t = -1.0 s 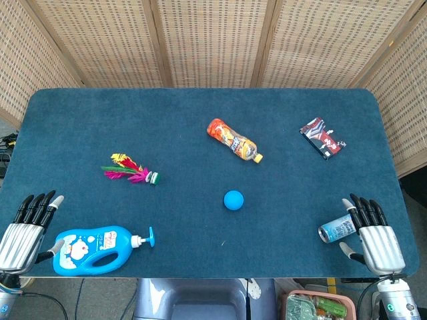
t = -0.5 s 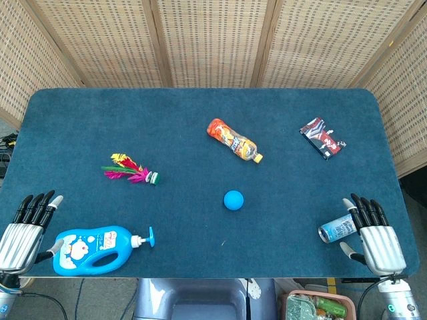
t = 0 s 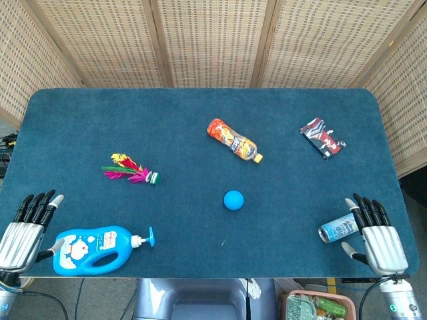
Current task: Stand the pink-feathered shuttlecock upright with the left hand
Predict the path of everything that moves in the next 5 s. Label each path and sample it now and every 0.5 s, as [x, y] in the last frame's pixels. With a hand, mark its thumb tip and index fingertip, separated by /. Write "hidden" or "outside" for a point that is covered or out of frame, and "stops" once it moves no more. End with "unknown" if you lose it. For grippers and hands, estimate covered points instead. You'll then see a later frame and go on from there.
pink-feathered shuttlecock: [131, 171] [131, 171] [131, 171] [131, 171] [131, 171] [131, 171] [131, 170] [127, 167] [122, 157] [120, 155] [123, 157]
left robot hand: [63, 240]/[62, 196] [69, 222]/[71, 187] [76, 192]/[79, 168] [87, 179]/[92, 162] [97, 177]/[101, 163] [103, 175]/[106, 164] [108, 172]/[110, 164] [106, 164]/[107, 158] [104, 157]/[105, 151] [103, 155]/[105, 148] [109, 156]/[112, 149]
right robot hand: [343, 243]/[346, 199] [344, 243]/[348, 199] [346, 242]/[351, 198] [349, 240]/[355, 196] [351, 239]/[357, 195] stops

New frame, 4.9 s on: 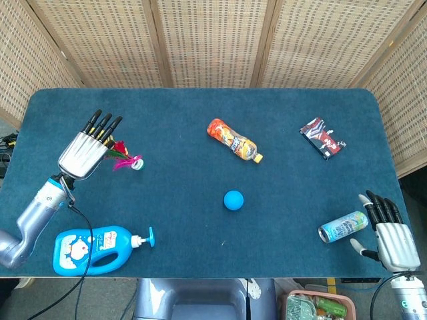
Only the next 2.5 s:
pink-feathered shuttlecock: [122, 155] [128, 165] [135, 170] [139, 173] stops
left robot hand: [107, 154]/[109, 147] [118, 163]/[122, 158] [127, 169]/[131, 163] [128, 172]/[145, 152] [108, 163]/[132, 133] [87, 175]/[92, 134]

